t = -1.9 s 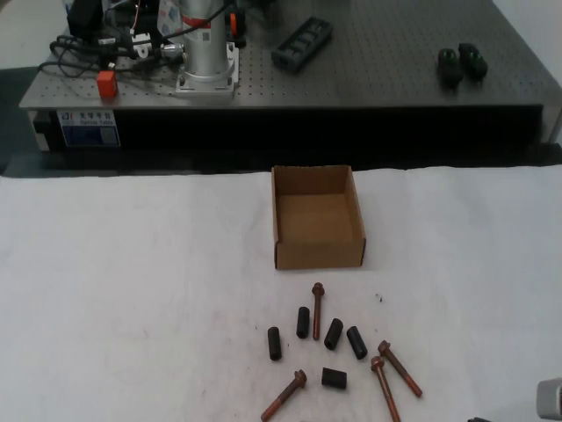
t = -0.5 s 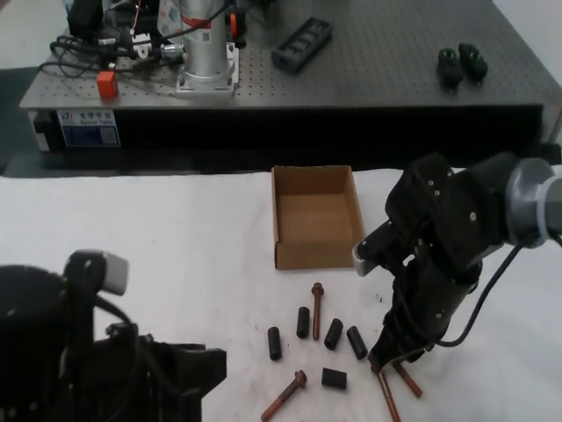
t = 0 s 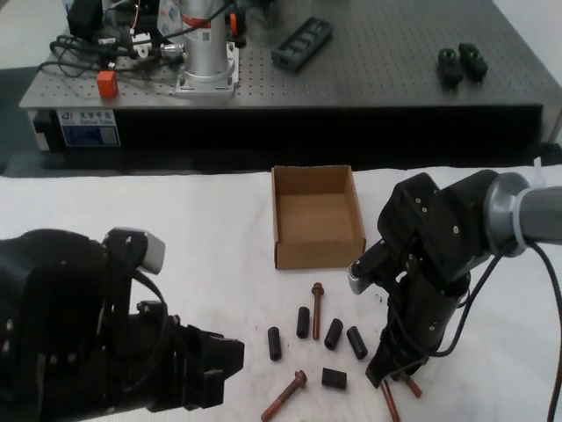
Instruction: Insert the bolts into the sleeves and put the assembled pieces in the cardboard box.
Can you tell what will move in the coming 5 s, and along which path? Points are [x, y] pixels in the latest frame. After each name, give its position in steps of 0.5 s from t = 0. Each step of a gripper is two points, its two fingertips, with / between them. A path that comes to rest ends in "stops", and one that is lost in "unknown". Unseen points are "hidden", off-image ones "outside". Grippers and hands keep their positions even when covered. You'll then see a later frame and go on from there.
copper bolt: [400, 368] [416, 346] [466, 357] [496, 363] [495, 362] [466, 294] [409, 164] [354, 141] [351, 156] hidden hidden
black sleeve: [303, 323] [303, 323] [303, 323] [303, 323] [303, 324] hidden hidden [342, 211] [342, 213] hidden hidden
left gripper: [239, 345]/[242, 360] [248, 344]/[270, 356] [277, 320]/[300, 330] [295, 311]/[317, 319] [296, 326]/[311, 331] [294, 297]/[308, 301] [310, 238]/[322, 247] [340, 213]/[350, 225] [339, 209]/[349, 221] [333, 185]/[344, 195] [327, 162]/[339, 169]
right gripper: [394, 377]/[409, 369] [409, 347]/[421, 342] [459, 354]/[471, 349] [489, 358]/[501, 352] [488, 357]/[501, 352] [459, 288]/[468, 280] [403, 156]/[409, 144] [347, 129]/[353, 115] [351, 152]/[357, 138] [391, 195]/[396, 180] [431, 237]/[436, 223]

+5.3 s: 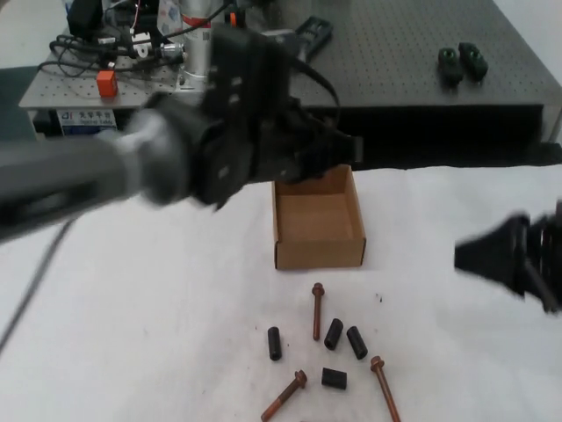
black sleeve: hidden [342, 201] [344, 217] [344, 217] [344, 217] [344, 217] [344, 217] hidden hidden hidden [344, 217]
copper bolt: [386, 390] [386, 390] [386, 390] [386, 390] [406, 398] [443, 410] [482, 415] [483, 419] [468, 398] [404, 288] [347, 196]
black sleeve: [334, 379] [334, 379] [334, 379] [334, 379] [334, 379] [334, 379] [334, 379] hidden hidden hidden [328, 272]
left gripper: [323, 148]/[336, 154] [334, 201]/[347, 205] [321, 214]/[346, 216] [286, 163]/[310, 167] [276, 235]/[298, 241] [290, 358]/[308, 370] [327, 362]/[331, 384] [334, 369]/[335, 389] [323, 343]/[327, 358] [321, 294]/[328, 310] [330, 264]/[337, 283]
right gripper: [456, 263]/[460, 249] [478, 325]/[483, 312] [421, 340]/[440, 327] [391, 380]/[410, 373] [398, 403]/[416, 398] [435, 412]/[448, 407] [475, 414]/[487, 407] [477, 418]/[489, 411] [458, 392]/[468, 382] [394, 276]/[402, 263] [340, 182]/[346, 168]

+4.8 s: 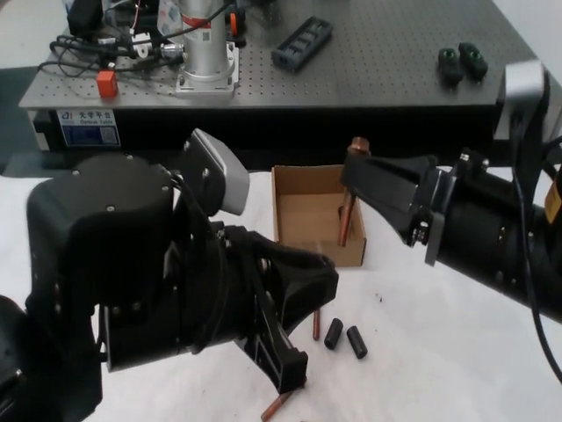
copper bolt: [350, 192] [342, 203] [342, 201] [307, 234] [319, 217] [330, 211] [324, 222] [318, 233] [314, 240] hidden hidden
black sleeve: [324, 273] [333, 271] [331, 261] [311, 222] [321, 205] [331, 200] [325, 215] [318, 231] [313, 240] hidden hidden
copper bolt: [284, 396] [284, 396] [284, 396] [284, 396] [284, 396] [284, 396] [284, 396] [284, 396] [284, 396] [284, 396] [293, 328]
black sleeve: [357, 343] [357, 343] [357, 343] [357, 343] [357, 343] [357, 343] [357, 343] [357, 343] [377, 337] [428, 323] [427, 353]
left gripper: [327, 266]/[334, 284] [335, 263]/[341, 281] [335, 254]/[341, 272] [317, 212]/[323, 228] [319, 201]/[330, 210] [324, 200]/[337, 203] [290, 217]/[308, 222] [256, 233]/[280, 241] [247, 280]/[271, 291] [273, 372]/[291, 388] [289, 319]/[301, 329]
right gripper: [343, 178]/[350, 164] [335, 189]/[341, 174] [336, 187]/[342, 171] [338, 214]/[343, 193] [414, 291]/[419, 273] [462, 360]/[466, 346] [421, 358]/[429, 346] [379, 356]/[392, 346] [375, 349]/[389, 340] [425, 332]/[439, 323] [423, 364]/[434, 353]

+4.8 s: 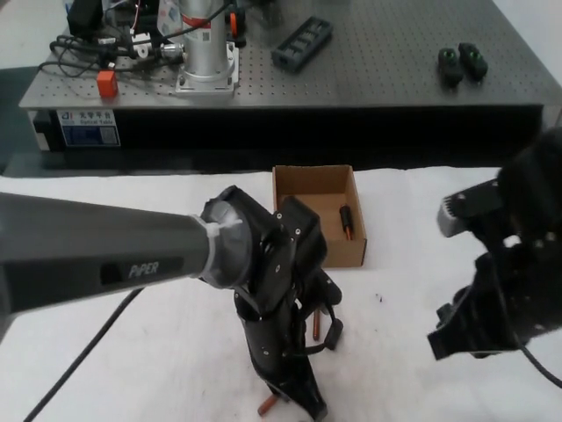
copper bolt: [282, 391] [309, 234] [325, 204] [331, 217] [337, 230] [333, 220] [328, 210] [328, 219] hidden hidden hidden
black sleeve: [451, 322] [390, 401] [318, 289] [327, 259] [337, 229] [333, 212] [327, 203] [327, 214] hidden hidden hidden
copper bolt: [317, 310] [317, 310] [317, 310] [317, 310] [317, 310] [317, 310] [317, 310] [317, 310] [317, 310] [317, 310] [360, 305]
black sleeve: [334, 334] [334, 334] [334, 334] [334, 334] [334, 334] [334, 334] [334, 334] [334, 334] [334, 334] [338, 335] [345, 338]
left gripper: [277, 389]/[289, 399] [306, 215]/[318, 225] [328, 180]/[336, 191] [334, 178]/[344, 192] [339, 176]/[351, 193] [302, 204]/[317, 223] [262, 233]/[282, 255] [255, 243]/[278, 265] [249, 262]/[268, 282] [244, 283]/[262, 303] [263, 293]/[285, 314]
right gripper: [449, 331]/[462, 322] [385, 413]/[393, 400] [309, 304]/[315, 291] [318, 271]/[325, 258] [327, 239]/[334, 225] [325, 219]/[335, 210] [321, 205]/[336, 200] [320, 213]/[343, 208] [314, 277]/[338, 271] [310, 316]/[328, 311] [354, 307]/[364, 303]

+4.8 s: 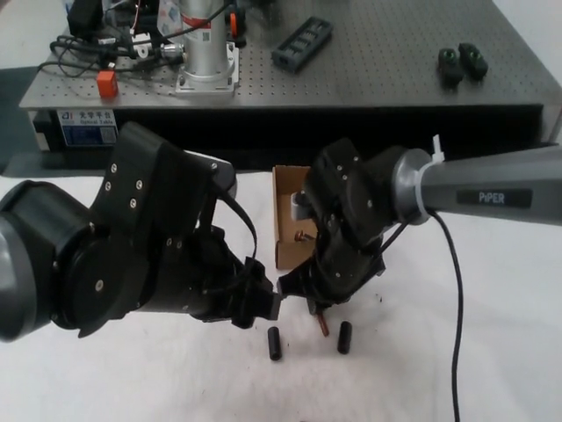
copper bolt: [318, 309] [422, 301] [501, 288] [476, 253] [450, 218] [418, 183] [384, 148] [355, 122] [341, 130] [328, 139] [318, 159]
black sleeve: [344, 338] [346, 339] [348, 335] [352, 314] [355, 293] [353, 262] [349, 228] [346, 201] hidden hidden hidden
left gripper: [243, 287]/[262, 309] [293, 302]/[320, 322] [333, 313]/[366, 329] [339, 303]/[365, 315] [346, 293]/[364, 300] [347, 263]/[362, 271] [347, 227]/[361, 239] [344, 194]/[357, 208] [332, 171]/[345, 182] [320, 148]/[333, 156] [312, 144]/[325, 149]
right gripper: [313, 312]/[323, 309] [415, 300]/[426, 295] [491, 283]/[502, 277] [467, 249]/[476, 240] [442, 214]/[449, 203] [410, 179]/[416, 166] [376, 142]/[382, 128] [356, 124]/[362, 109] [394, 176]/[400, 161] [432, 229]/[437, 213] [466, 286]/[471, 269]

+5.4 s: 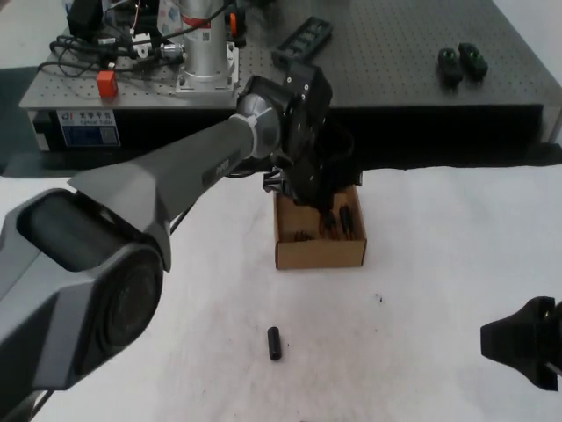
copper bolt: [322, 214] [310, 228] hidden hidden [310, 228] [310, 228] hidden hidden hidden hidden [310, 228]
black sleeve: [323, 201] [311, 229] hidden hidden [311, 229] hidden hidden hidden hidden hidden [311, 229]
copper bolt: hidden hidden hidden hidden hidden hidden [304, 384] [160, 277] [83, 240] [114, 235] [187, 220]
black sleeve: [274, 344] [274, 344] [274, 344] hidden [274, 344] [274, 344] [274, 344] [274, 344] [274, 344] [286, 330] [306, 306]
left gripper: [315, 201]/[330, 206] [296, 199]/[321, 214] [340, 309]/[354, 329] [307, 366]/[315, 393] [324, 413]/[328, 420] [328, 420]/[329, 420] [310, 377]/[316, 388] [166, 262]/[174, 273] [88, 222]/[98, 234] [118, 215]/[128, 228] [191, 198]/[199, 211]
right gripper: [481, 347]/[486, 331] [484, 345]/[487, 329] [482, 337]/[486, 321] [482, 337]/[486, 321] [483, 340]/[486, 324] [488, 358]/[491, 341] [486, 360]/[489, 343] [349, 345]/[367, 338] [275, 340]/[298, 336] [275, 330]/[296, 325] [297, 311]/[316, 307]

